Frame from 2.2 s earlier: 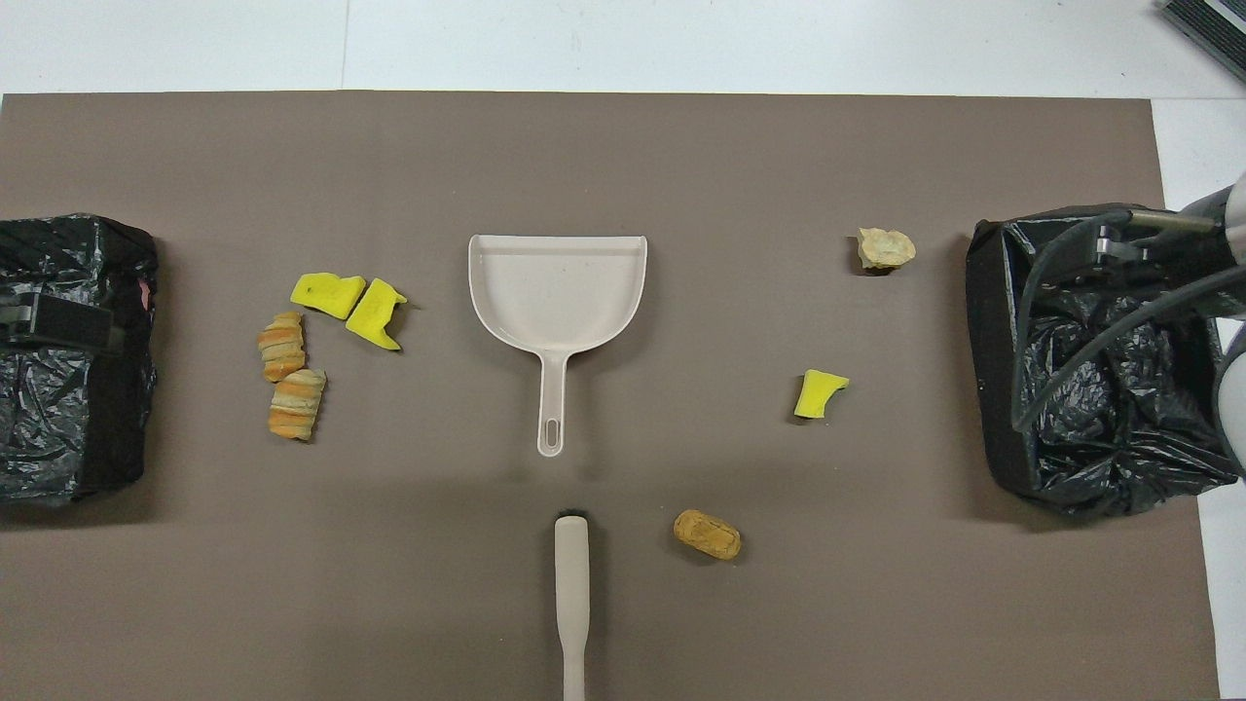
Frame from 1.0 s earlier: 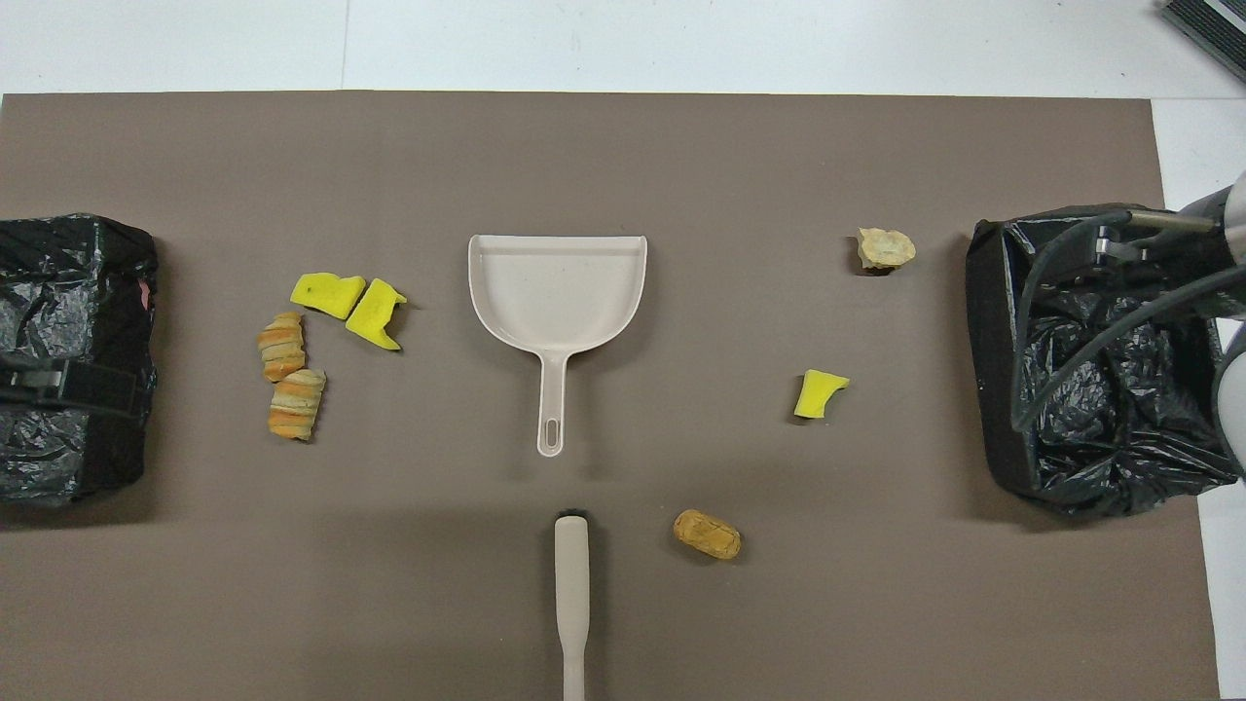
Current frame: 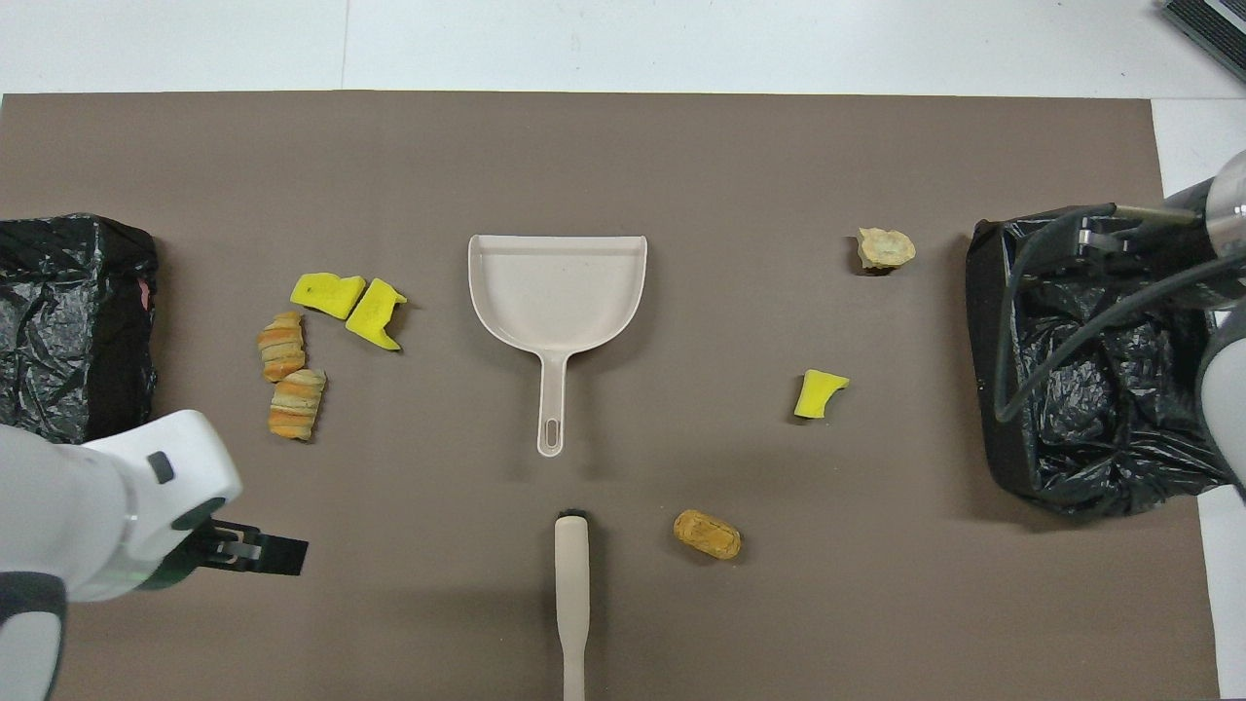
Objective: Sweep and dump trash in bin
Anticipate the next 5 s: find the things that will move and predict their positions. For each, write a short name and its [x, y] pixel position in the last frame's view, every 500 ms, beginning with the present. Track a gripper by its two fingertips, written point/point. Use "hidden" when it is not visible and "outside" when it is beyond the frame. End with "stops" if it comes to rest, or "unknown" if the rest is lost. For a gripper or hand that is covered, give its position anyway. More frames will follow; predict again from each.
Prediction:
beige dustpan: [557, 317] [557, 317] [557, 317] [557, 317] [557, 317] [557, 313] [556, 302] [550, 271] [595, 273] [604, 284] [596, 300]
beige hand brush: [572, 621] [572, 621] [572, 621] [572, 621] [572, 621] [569, 623] [559, 626] [517, 629] [399, 597] [303, 528] [185, 413]
robot's left gripper: [441, 624]/[352, 606] [558, 699]/[475, 684] [611, 689]/[535, 681] [604, 690]/[544, 685] [576, 695]/[555, 693] [567, 699]/[546, 697] outside [512, 694]/[489, 692] [375, 642]/[349, 641] [204, 496]/[179, 499] [198, 456]/[175, 459]
robot's right gripper: [927, 276]/[830, 268] [713, 320]/[625, 314] [601, 367]/[523, 369] [585, 383]/[523, 386] [582, 389]/[536, 392] [573, 387]/[549, 388] [610, 343]/[588, 353] [646, 314]/[632, 333] [688, 287]/[682, 310] [702, 281]/[700, 304] [676, 286]/[676, 310]

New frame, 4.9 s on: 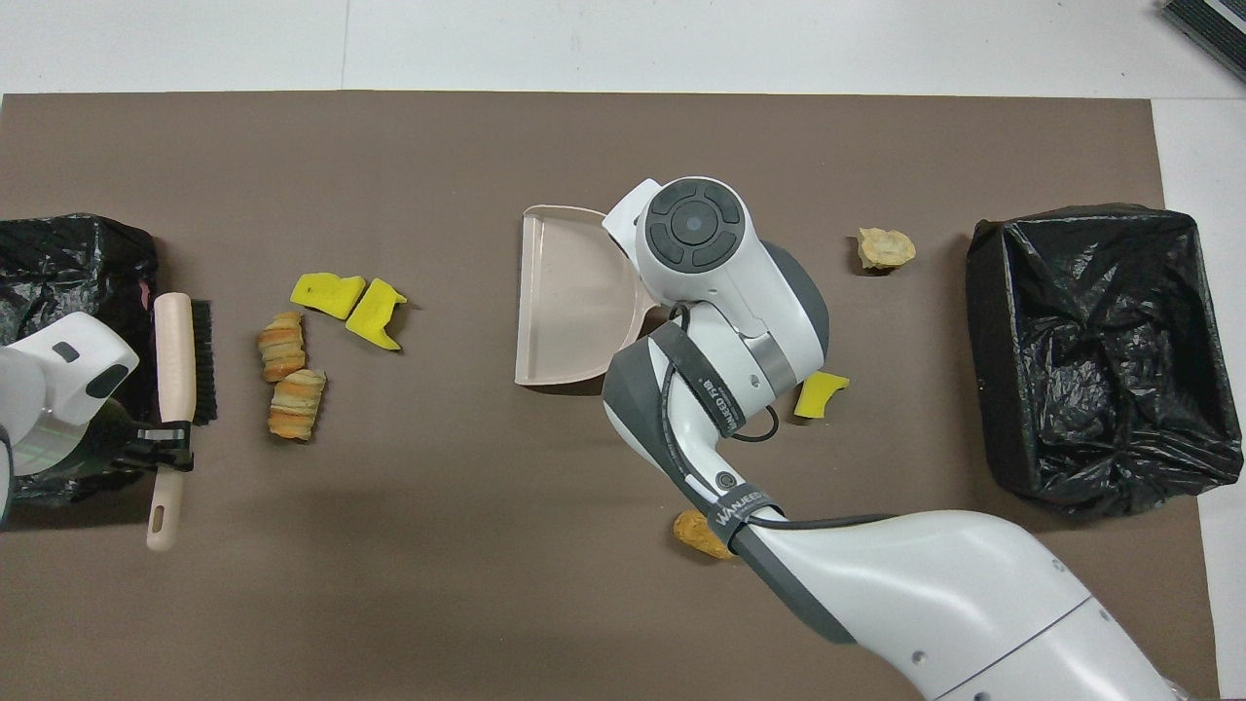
beige dustpan: [600, 298] [589, 304] [587, 303] [582, 306] [574, 315] [576, 315] [588, 313] stops
beige hand brush: [177, 415] [222, 405] [314, 398] [411, 398] [428, 400] [338, 441] [373, 480] [409, 470] [482, 373] [498, 361] [404, 323]
yellow sponge piece: [327, 292] [327, 292] [374, 286] [446, 278] [453, 279] [452, 280] [452, 280] [452, 280] [473, 240] stops
yellow and green sponge piece: [376, 313] [376, 313] [417, 317] [474, 323] [470, 328] [465, 333] [465, 333] [465, 333] [498, 276] [554, 273] [559, 273]
striped croissant piece: [282, 345] [286, 344] [351, 342] [444, 346] [452, 357] [424, 366] [424, 366] [424, 366] [494, 293] [578, 290] [584, 290]
striped croissant piece: [296, 403] [297, 403] [351, 411] [426, 424] [426, 426] [426, 426] [427, 426] [430, 426] hidden hidden [475, 366]
robot's left gripper: [186, 459]/[163, 462] [250, 439]/[228, 443] [380, 434]/[360, 435] [462, 450]/[443, 449] [417, 431]/[396, 434] [367, 482]/[347, 496] [413, 508]/[395, 521] [459, 464]/[441, 475] [510, 400]/[491, 407] [500, 395]/[480, 400] [398, 364]/[377, 365]
robot's right gripper: [682, 284]/[681, 308] [670, 287]/[670, 311] [667, 284]/[667, 308] [657, 292]/[658, 315] [654, 293]/[656, 316] [659, 292]/[661, 315] [672, 294]/[673, 317] stops

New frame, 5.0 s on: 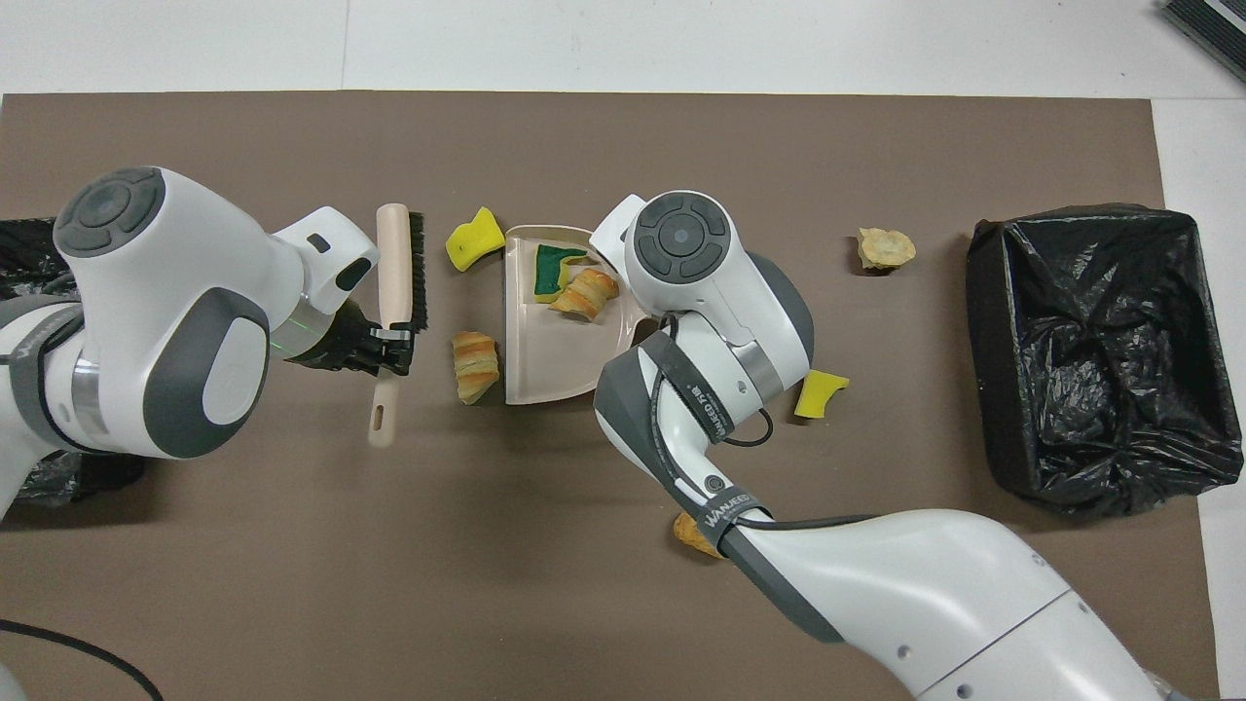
beige dustpan: [588, 313] [587, 314] [585, 317] [586, 326] [592, 342] stops
beige hand brush: [395, 319] [381, 301] [389, 282] [423, 311] [449, 372] [441, 385] [383, 420] [429, 472] [493, 475] [520, 457] [491, 473]
yellow sponge piece: [475, 238] [475, 238] [477, 240] [495, 272] [530, 341] [539, 350] [539, 350] [539, 350] [536, 327] [532, 294] [532, 293]
yellow and green sponge piece: [559, 273] [560, 273] [560, 275] [563, 287] [572, 307] [567, 312] [567, 312] [567, 312] [567, 295] [568, 273] [569, 272]
striped croissant piece: [584, 290] [585, 291] [585, 295] [588, 310] [597, 338] [598, 339] [598, 339] [598, 338] [601, 334] stops
striped croissant piece: [475, 366] [475, 366] [475, 366] [480, 372] [492, 387] [508, 401] [508, 401] [510, 400] [533, 382] [563, 358] [564, 358]
robot's left gripper: [389, 362]/[369, 362] [362, 331]/[342, 325] [397, 322]/[379, 313] [392, 368]/[375, 357] [432, 414]/[415, 404] [420, 404]/[401, 398] [403, 487]/[381, 494] [494, 516]/[474, 525] [545, 478]/[525, 484] [532, 492]/[511, 493] [466, 529]/[443, 525]

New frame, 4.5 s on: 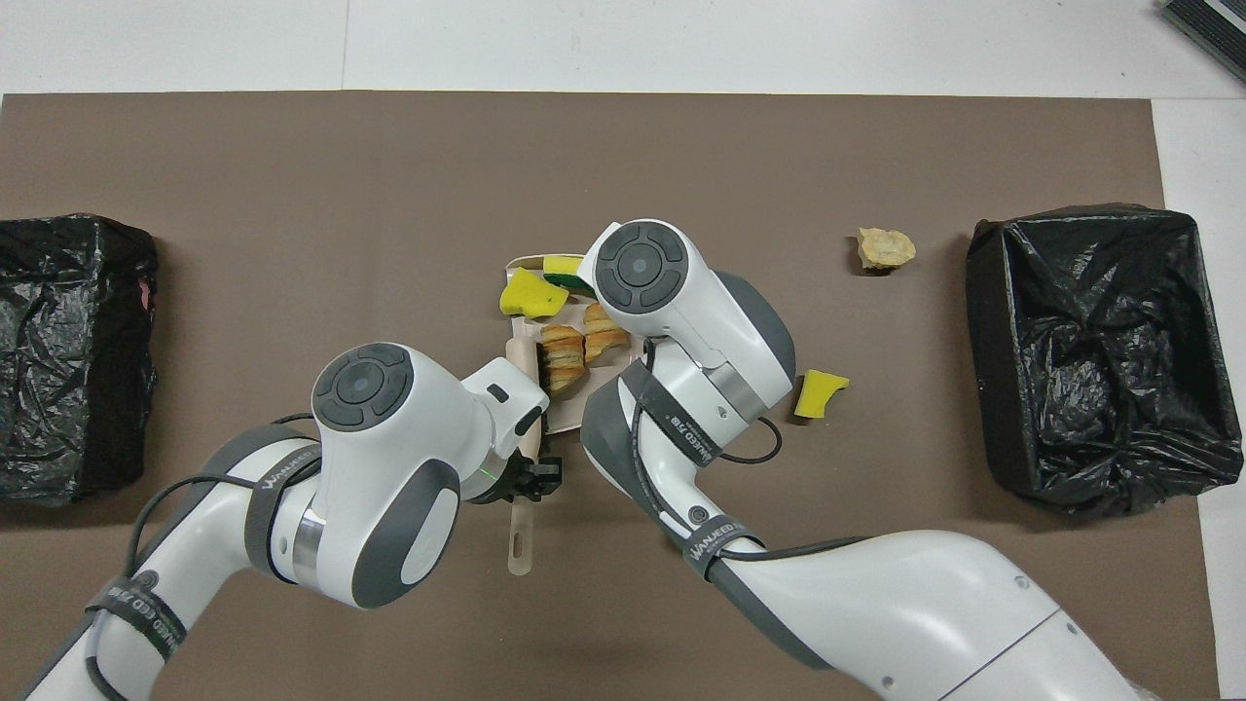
beige dustpan: [592, 339] [592, 339] [592, 339] [597, 336] [601, 331] [604, 329] [604, 329] [606, 327] [622, 308] [722, 268] [876, 250]
beige hand brush: [522, 456] [493, 472] [464, 488] [379, 460] [418, 492] [501, 565] [523, 581] [537, 584] stops
yellow sponge piece: [532, 294] [532, 293] [532, 292] [537, 288] [541, 283] [543, 280] [543, 280] [545, 278] [563, 258] [662, 218] [807, 203]
yellow and green sponge piece: [568, 273] [569, 272] [570, 271] [574, 266] [578, 262] [580, 261] [581, 261] [584, 259] [605, 238] [713, 192] [862, 170]
striped croissant piece: [605, 331] [606, 331] [607, 331] [610, 327] [613, 322] [615, 319] [615, 319] [617, 319] [636, 300] [740, 261] [889, 244]
striped croissant piece: [563, 358] [564, 358] [565, 358] [569, 355] [571, 351] [572, 349] [573, 348] [575, 346] [593, 328] [694, 292] [842, 277]
robot's left gripper: [534, 490]/[514, 492] [473, 526]/[451, 522] [375, 512]/[350, 510] [357, 487]/[333, 487] [425, 545]/[402, 545] [508, 607]/[487, 606] [534, 634]/[512, 634] [550, 633]/[529, 634] [546, 634]/[525, 635] [557, 628]/[507, 632] [543, 554]/[467, 570]
robot's right gripper: [680, 311]/[683, 334] [680, 311]/[683, 334] [681, 310]/[684, 333] [687, 307]/[689, 330] [687, 307]/[689, 329] [690, 305]/[692, 328] [690, 305]/[692, 328] [692, 305]/[694, 328] [699, 292]/[701, 315] [850, 238]/[851, 265] [1070, 232]/[1073, 261]

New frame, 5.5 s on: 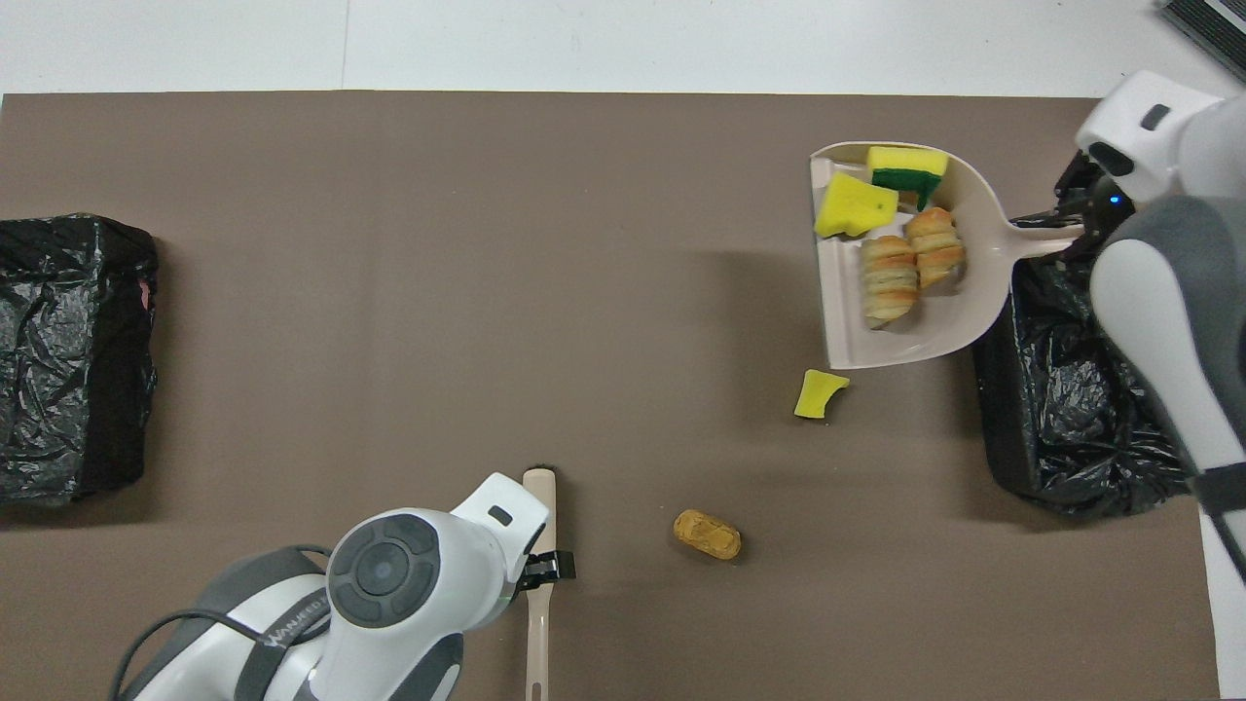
beige dustpan: [923, 251] [1181, 330] [1206, 353] [1213, 342] [1224, 325] [1238, 306] [1175, 279] [963, 201] [891, 183] [702, 168] [629, 194]
yellow sponge piece: [855, 206] [1109, 294] [1101, 325] [1079, 324] [1077, 319] stops
yellow and green sponge piece: [907, 171] [1152, 259] [1139, 292] [1114, 289] [1118, 292] [1119, 296] [1119, 296] [1119, 296] hidden [1119, 296] [1119, 296]
striped croissant piece: [934, 247] [1197, 314] [1186, 339] [1140, 344] [1129, 349] [1133, 347] [1133, 347] hidden hidden [1133, 347] [1133, 347]
striped croissant piece: [888, 280] [1148, 351] [1137, 379] [1092, 381] [1077, 379] [1071, 378] [1071, 378] hidden hidden [1071, 378] [1071, 378]
robot's left gripper: [389, 440]/[311, 451] [252, 425]/[161, 420] [206, 345]/[108, 341] [191, 324]/[89, 321] [187, 324]/[86, 322] [187, 324]/[86, 322] [158, 339]/[51, 337] [114, 387]/outside stops
robot's right gripper: outside outside outside outside outside outside outside [1072, 248]/[1051, 277] [827, 261]/[800, 273] [685, 276]/[659, 276] [573, 307]/[549, 304]

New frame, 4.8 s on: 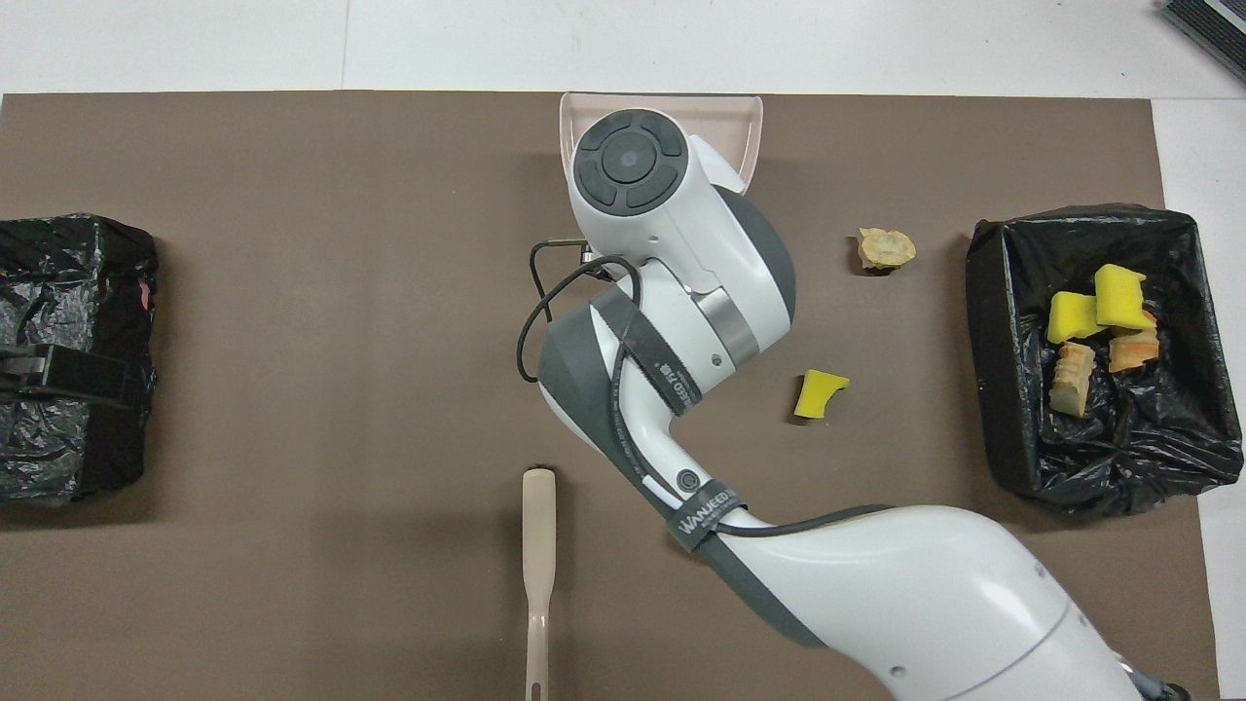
beige dustpan: [658, 183] [600, 206] [525, 266] [523, 274] stops
robot's left gripper: [119, 391]/[4, 390] [120, 391]/[4, 390] [120, 391]/[5, 390] [119, 391]/[4, 390] [120, 392]/[5, 390] [122, 390]/[7, 389] [239, 275]/[136, 285] [410, 255]/[322, 268] [528, 293]/[451, 305] [540, 334]/[466, 343] [550, 349]/[478, 358]
robot's right gripper: [626, 285]/[601, 282] [548, 329]/[524, 327] [535, 351]/[507, 350] [565, 325]/[512, 326] [573, 358]/[494, 351] [573, 487]/[494, 486] [592, 575]/[515, 577] [577, 650]/[502, 657] [567, 684]/[510, 689] [547, 692]/[515, 695] [541, 691]/[519, 692]

